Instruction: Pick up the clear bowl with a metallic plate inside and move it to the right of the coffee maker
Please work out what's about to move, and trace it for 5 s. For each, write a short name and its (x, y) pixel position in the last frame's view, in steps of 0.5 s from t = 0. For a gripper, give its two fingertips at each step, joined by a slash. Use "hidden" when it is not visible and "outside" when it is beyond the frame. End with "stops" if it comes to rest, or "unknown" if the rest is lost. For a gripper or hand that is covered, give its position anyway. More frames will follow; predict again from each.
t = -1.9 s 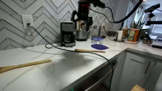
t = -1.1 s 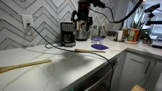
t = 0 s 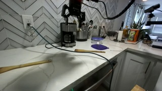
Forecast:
gripper: (79, 27)/(67, 25) (53, 20)/(32, 16) (20, 23)/outside (0, 33)/outside outside outside outside outside outside outside outside

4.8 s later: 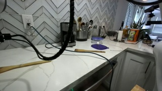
clear bowl with metallic plate inside: hidden hidden hidden hidden hidden hidden hidden (31, 50) (63, 41) (71, 39) (72, 39)
gripper: outside outside outside outside outside outside (18, 66)/(16, 66) (58, 55)/(56, 55) (79, 46)/(78, 46) (85, 44)/(84, 44) (85, 44)/(84, 44)

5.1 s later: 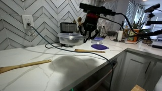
clear bowl with metallic plate inside: (72, 39) (80, 36) (84, 34) (86, 36) (86, 38) (84, 39) (83, 42) stops
gripper: (85, 44)/(84, 44) (89, 41)/(88, 40) (91, 39)/(91, 39) (91, 40)/(91, 40) (90, 42)/(90, 42) (87, 44)/(87, 43) (87, 46)/(86, 46) (88, 44)/(86, 42) (96, 37)/(90, 35) (103, 31)/(93, 29) (106, 30)/(96, 26)

